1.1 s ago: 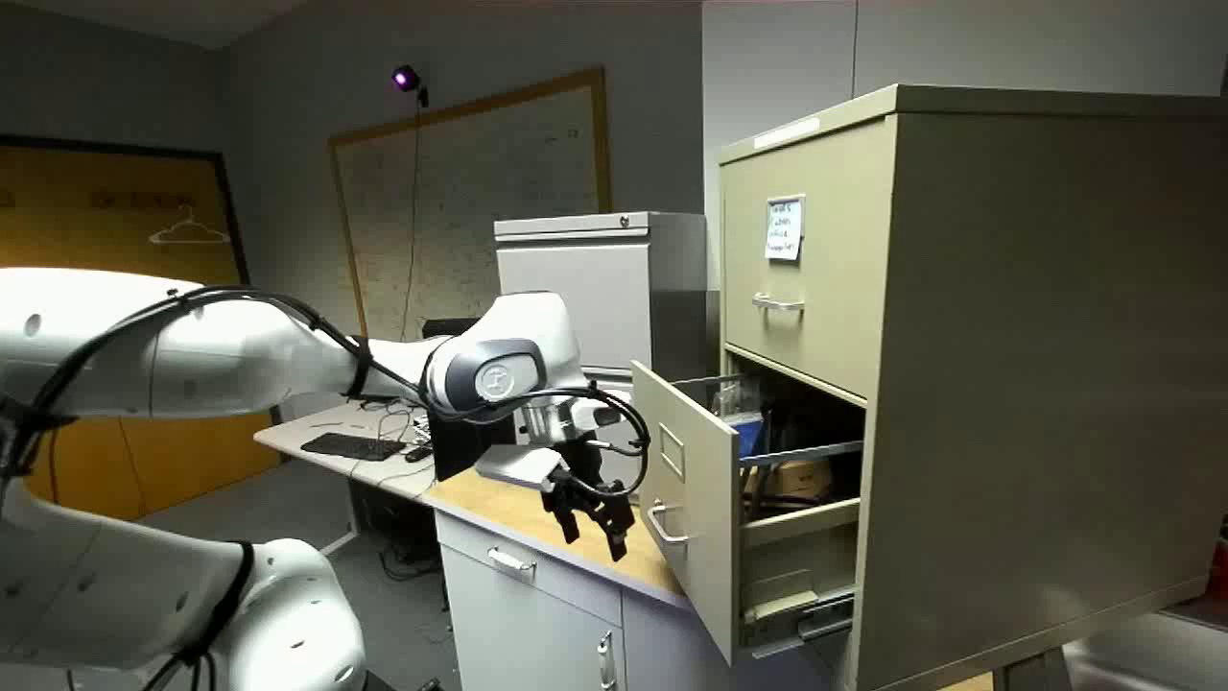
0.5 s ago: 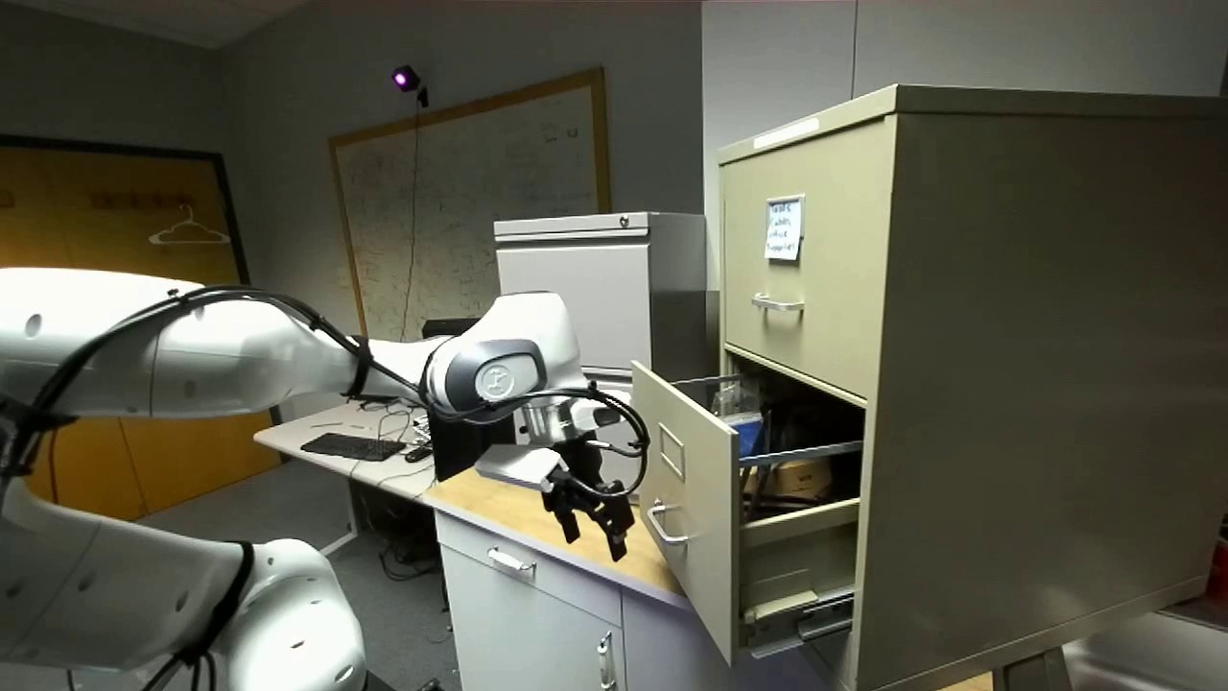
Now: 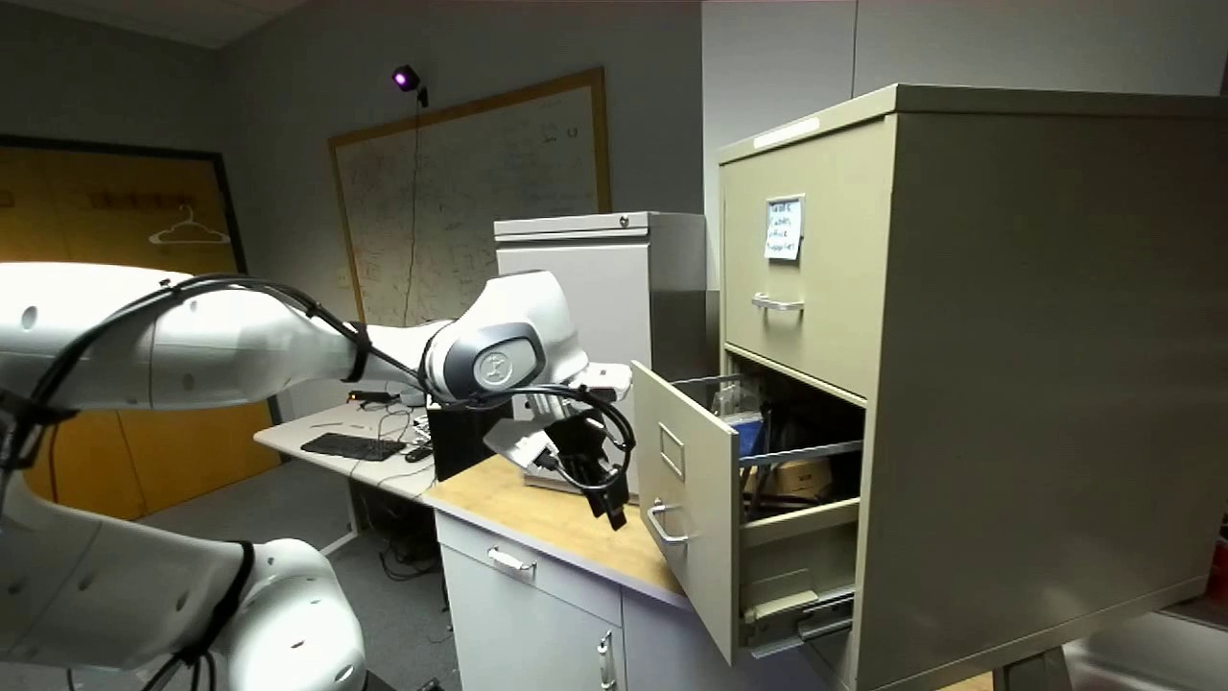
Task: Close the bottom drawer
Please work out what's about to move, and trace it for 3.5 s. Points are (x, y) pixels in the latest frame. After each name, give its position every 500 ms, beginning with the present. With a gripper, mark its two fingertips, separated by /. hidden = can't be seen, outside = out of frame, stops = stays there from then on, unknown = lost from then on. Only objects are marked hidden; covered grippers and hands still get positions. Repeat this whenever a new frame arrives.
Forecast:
beige metal file drawer: (725, 503) (733, 501) (741, 500) (756, 496) (775, 490) (786, 487) stops
gripper: (622, 532)/(603, 520) (644, 459)/(643, 459) (670, 439)/(670, 438) (702, 428)/(702, 427) (734, 413)/(734, 413) (751, 403)/(751, 403) stops

